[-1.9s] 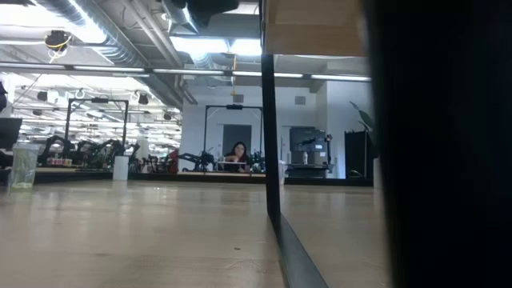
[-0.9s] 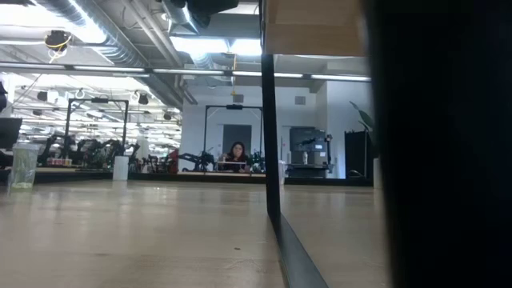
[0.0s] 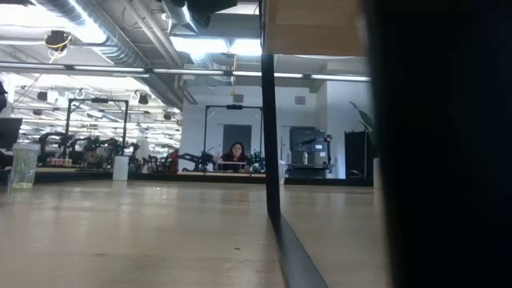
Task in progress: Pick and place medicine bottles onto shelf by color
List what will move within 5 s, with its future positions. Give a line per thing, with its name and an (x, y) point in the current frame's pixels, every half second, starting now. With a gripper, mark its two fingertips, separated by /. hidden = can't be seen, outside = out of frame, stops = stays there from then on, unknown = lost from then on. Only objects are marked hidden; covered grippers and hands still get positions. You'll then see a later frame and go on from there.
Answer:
robot's left gripper: (237, 0)/outside outside (236, 0)/outside outside outside outside outside outside outside stops
robot's right gripper: (491, 159)/(509, 155) (504, 177)/outside (502, 177)/outside (503, 177)/outside (469, 124)/(478, 124) (487, 32)/(482, 42) outside outside outside outside outside

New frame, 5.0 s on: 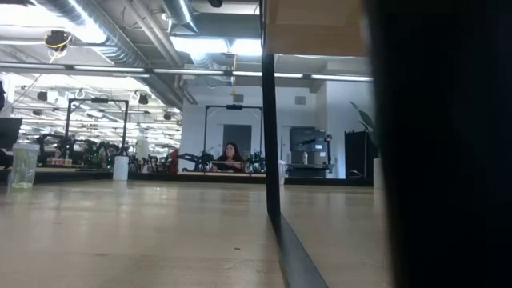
robot's left gripper: outside outside outside outside outside outside outside outside (120, 33)/(126, 16) (74, 42)/(88, 33) (27, 91)/(47, 92)

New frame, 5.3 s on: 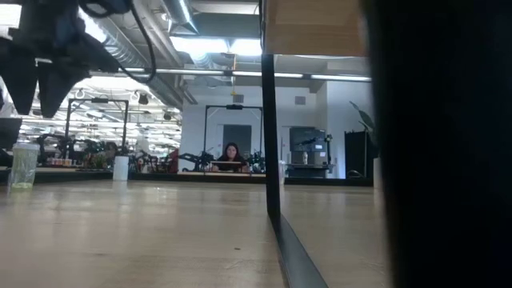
translucent yellow-green medicine bottle: (23, 166) (23, 166) (23, 166) (23, 166) (23, 166) (23, 166) (23, 166) (23, 166) (26, 166) (36, 163) (51, 155)
robot's left gripper: (23, 113)/(45, 117) (18, 126)/(40, 132) (20, 127)/(42, 132) (21, 128)/(44, 133) (20, 127)/(43, 133) (13, 132)/(46, 140) (10, 146)/(43, 153) (5, 148)/(39, 156) (21, 153)/(44, 158) (27, 154)/(43, 157) (52, 143)/(63, 145)

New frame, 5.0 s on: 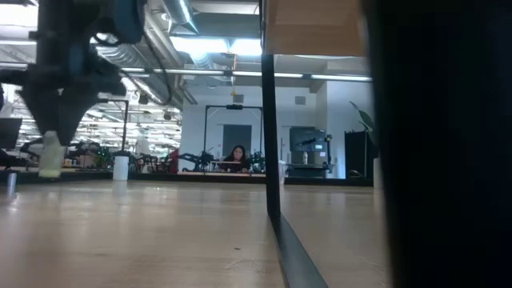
translucent yellow-green medicine bottle: (51, 155) (100, 119) (155, 79) (228, 94) (267, 123) (272, 153) (272, 158) (270, 163) (268, 168) (266, 170) (263, 172)
robot's left gripper: (52, 143)/(63, 145) (101, 110)/(104, 108) (155, 73)/(156, 66) (232, 84)/(233, 79) (269, 115)/(270, 111) (275, 145)/(277, 143) (273, 151)/(275, 150) (271, 153)/(274, 151) (267, 162)/(269, 161) (266, 162)/(269, 161) (262, 156)/(266, 154)

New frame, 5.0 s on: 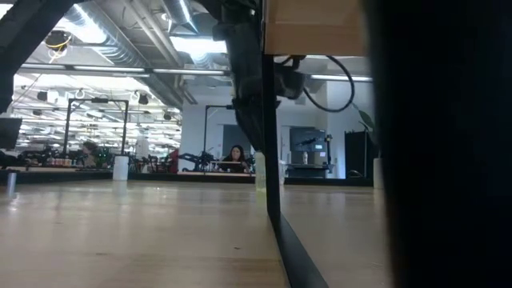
robot's left gripper: (262, 156)/(266, 154) (261, 108)/(266, 102) (248, 65)/(251, 56) (238, 51)/(241, 38) (228, 27)/(232, 14) (220, 6)/outside stops
robot's right gripper: outside outside outside outside outside (298, 11)/(293, 30) (274, 92)/(267, 100) (268, 138)/(263, 140) (262, 141)/(256, 144) (262, 157)/(256, 159) (267, 164)/(262, 163)

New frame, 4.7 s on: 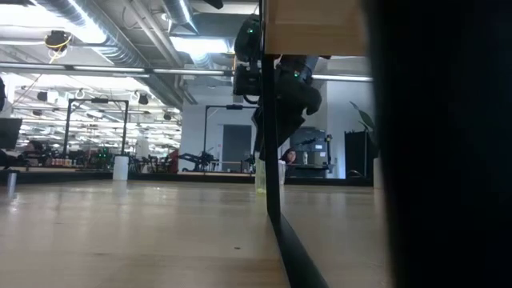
robot's left gripper: (221, 7)/outside (221, 7)/outside (221, 7)/outside (221, 7)/outside (221, 6)/outside (221, 6)/outside outside outside outside outside outside
robot's right gripper: (263, 160)/(257, 162) (266, 164)/(262, 163) (264, 163)/(262, 163) (269, 138)/(267, 140) (309, 73)/(307, 78) outside outside outside outside outside outside

